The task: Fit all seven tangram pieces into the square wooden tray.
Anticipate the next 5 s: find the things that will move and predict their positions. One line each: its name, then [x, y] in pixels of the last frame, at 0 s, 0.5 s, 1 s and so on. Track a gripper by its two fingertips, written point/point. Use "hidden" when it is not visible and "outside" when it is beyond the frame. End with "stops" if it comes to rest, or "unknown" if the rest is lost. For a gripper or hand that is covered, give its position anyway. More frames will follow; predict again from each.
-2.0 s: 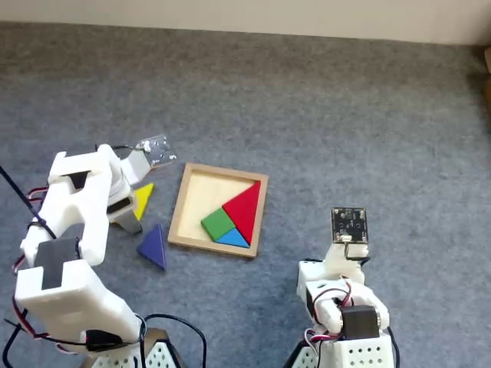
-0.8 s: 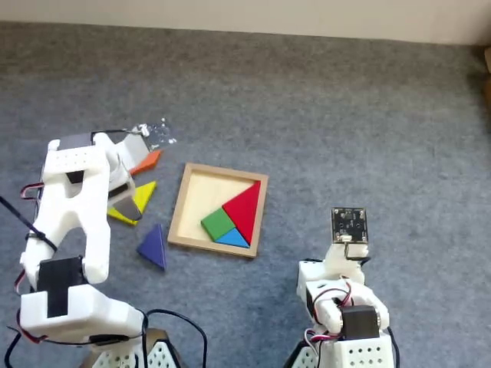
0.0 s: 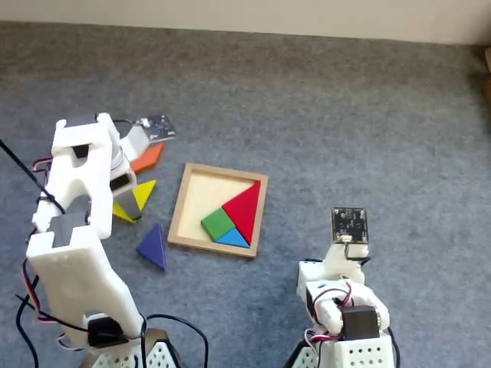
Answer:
yellow triangle: [131, 203] [136, 204] [134, 206] [134, 210] [135, 204] [138, 179] [173, 181] [208, 182] [219, 183] [215, 185] [212, 186]
left gripper: [115, 199]/[138, 219] [124, 193]/[140, 204] [127, 195]/[141, 206] [130, 201]/[144, 214] [133, 198]/[146, 211] [137, 176]/[150, 187] [175, 176]/[186, 188] [213, 176]/[223, 189] [223, 172]/[235, 186] [214, 166]/[229, 181] [202, 160]/[219, 174]

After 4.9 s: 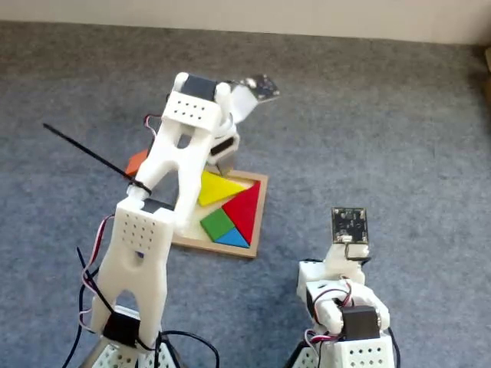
yellow triangle: [212, 186] [212, 186] [214, 187] [223, 187] [237, 189] [245, 192] stops
square wooden tray: [218, 210] [218, 210] [218, 210] [221, 210] [228, 212] [233, 215] stops
left gripper: [207, 162]/[225, 176] [182, 155]/[193, 163] [176, 177]/[184, 184] [189, 190]/[196, 197] [205, 192]/[212, 199] [213, 183]/[220, 189] [185, 159]/[193, 164] [140, 155]/[148, 161] [132, 168]/[149, 176] [129, 181]/[158, 194] [128, 214]/[161, 229]

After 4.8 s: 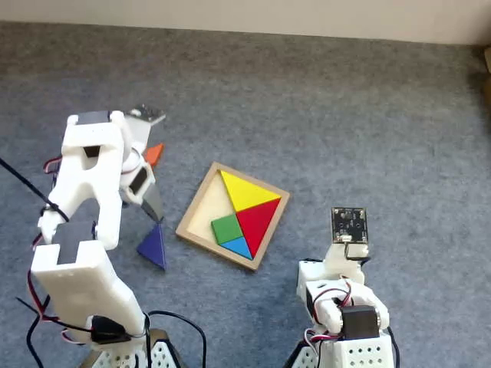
purple triangle: [154, 248] [153, 248] [152, 248] [152, 250] [153, 249] [150, 241] [172, 231] [192, 228] [200, 229] [201, 227] [201, 225]
left gripper: [127, 205]/[160, 222] [128, 227]/[164, 240] [128, 243]/[167, 254] [131, 249]/[169, 258] [137, 247]/[168, 255] [140, 241]/[166, 246] [162, 230]/[187, 234] [182, 228]/[206, 232] [188, 226]/[213, 231] [186, 222]/[211, 226] [184, 218]/[209, 221]

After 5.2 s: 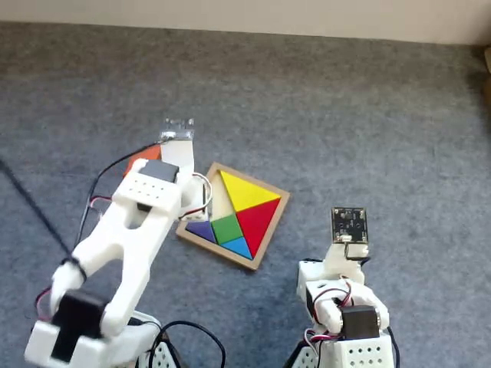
left gripper: [183, 216]/[208, 219] [170, 221]/[194, 225] [164, 224]/[187, 228] [150, 222]/[171, 226] [140, 216]/[151, 215] [131, 221]/[141, 220] [124, 215]/[135, 213] [116, 203]/[129, 202] [107, 190]/[124, 191] [101, 177]/[120, 180] [100, 163]/[118, 168]

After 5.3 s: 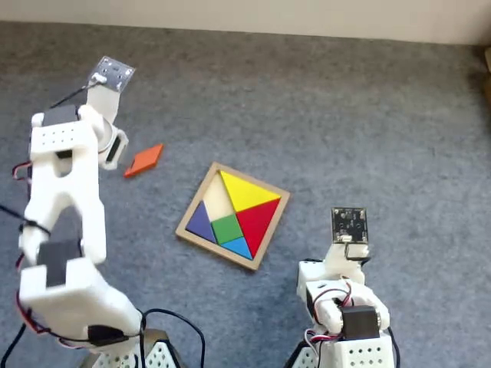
orange parallelogram: [144, 160] [144, 160] [144, 160] [145, 161] [146, 160] [139, 143] [148, 142] [168, 155] [188, 167] [197, 174] [200, 178]
left gripper: [100, 155]/[117, 162] [114, 156]/[134, 169] [128, 157]/[151, 177] [133, 156]/[155, 178] [139, 154]/[155, 170] [134, 137]/[150, 148] [142, 136]/[160, 145] [161, 148]/[181, 158] [180, 161]/[202, 170] [189, 167]/[211, 174] [192, 171]/[214, 179]

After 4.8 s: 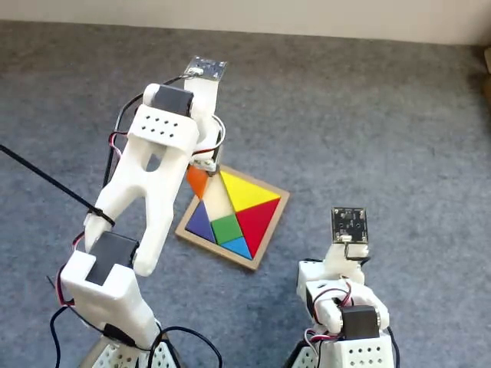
orange parallelogram: [198, 175] [203, 183] [204, 189] [218, 200] stops
left gripper: [189, 168]/[213, 174] [195, 176]/[217, 186] [197, 181]/[219, 193] [198, 185]/[227, 203] [198, 181]/[220, 192] [190, 177]/[208, 184] [171, 187]/[189, 193] [150, 200]/[169, 205] [183, 203]/[201, 210] [213, 206]/[230, 213] [221, 210]/[234, 218]

